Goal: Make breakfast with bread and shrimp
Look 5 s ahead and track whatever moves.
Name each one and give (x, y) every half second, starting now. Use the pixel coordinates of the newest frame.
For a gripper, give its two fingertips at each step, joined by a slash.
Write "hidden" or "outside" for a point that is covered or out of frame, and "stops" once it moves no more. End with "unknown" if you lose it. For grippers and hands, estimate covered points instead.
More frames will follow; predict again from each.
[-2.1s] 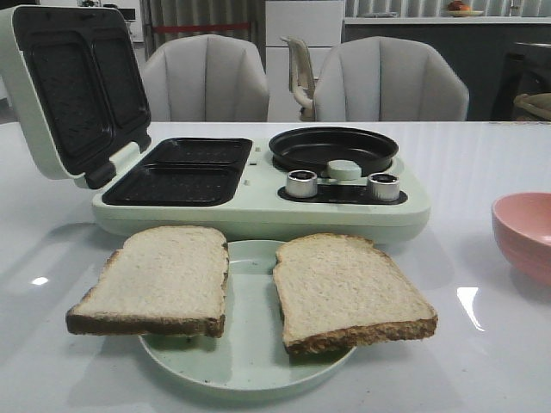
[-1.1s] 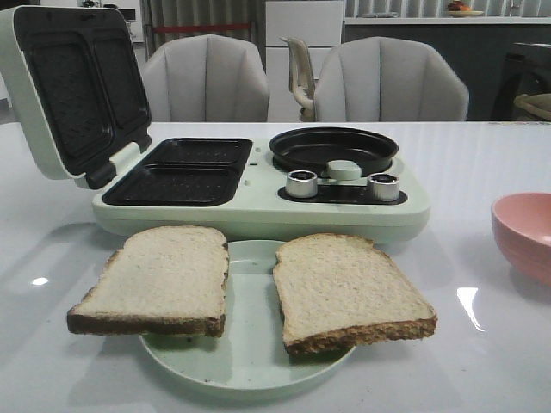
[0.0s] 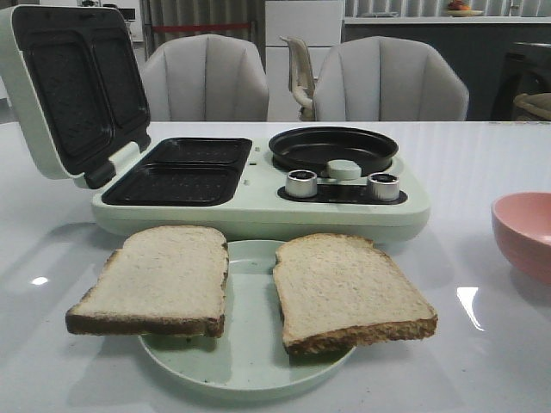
bread slice: (155, 282) (155, 282) (156, 282) (159, 281) (166, 201) (175, 95) (191, 107) (207, 121) (201, 137) stops
robot's left gripper: outside outside (75, 234)/(67, 308) (124, 258)/(117, 320) (110, 259)/(109, 285) (96, 47)/(101, 72) (168, 39)/(171, 56) (171, 89)/(173, 102) (175, 89)/(180, 123) (140, 25)/(150, 68) outside/(12, 36)

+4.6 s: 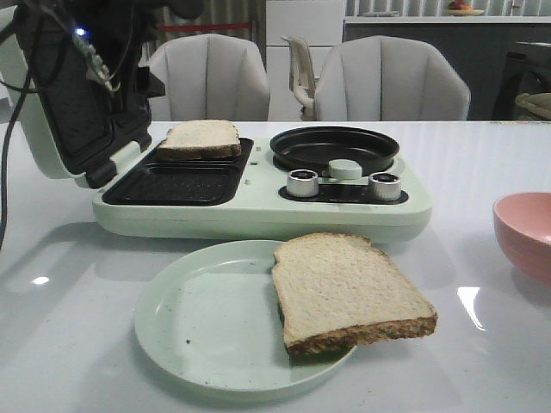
bread slice: (347, 293) (347, 293) (347, 293) (345, 293) (340, 247) (306, 147) (192, 120) (173, 164) (175, 170) stops
robot's left gripper: outside/(134, 45) outside outside stops
robot's right gripper: outside outside (522, 199)/outside (381, 288)/(438, 315) (369, 276)/(393, 288) (324, 74)/(346, 90) (203, 102)/(222, 116) (182, 133)/(219, 157) (244, 61)/(283, 74) outside outside

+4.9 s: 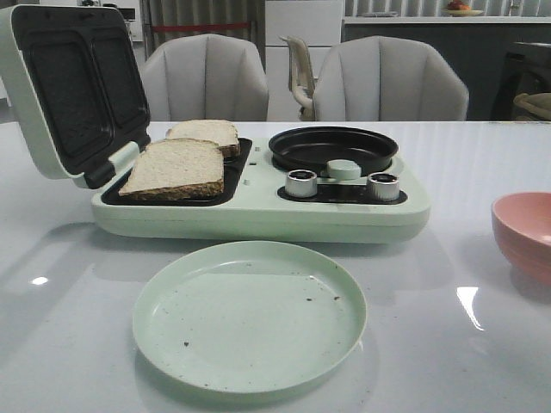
mint green sandwich maker lid: (74, 93) (74, 93) (76, 92) (79, 91) (120, 102) (177, 151) stops
pink bowl: (534, 236) (534, 236) (534, 236) (534, 236) (534, 236) (534, 236) (534, 236) (534, 236) (533, 235) (528, 232) (510, 145)
shrimp: hidden hidden hidden hidden hidden hidden hidden hidden hidden (540, 236) (509, 157)
robot's left gripper: outside outside outside outside (11, 17)/(18, 8) (18, 72)/(27, 67) outside outside stops

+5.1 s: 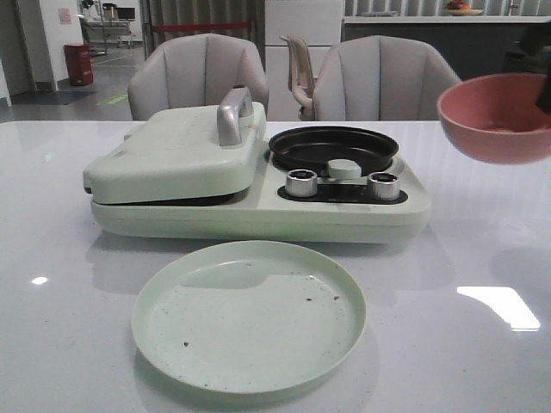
pink bowl: (504, 118) (398, 31) (376, 6) (366, 1) (365, 2) (467, 51) (531, 204) (534, 239) stops
shrimp: (499, 132) (394, 64) (381, 35) (340, 75) (303, 146) (298, 156) stops
shrimp: hidden (381, 68) (361, 40) (338, 125) hidden hidden hidden hidden hidden hidden hidden
robot's right gripper: outside outside outside outside outside (541, 3)/outside outside outside outside outside outside

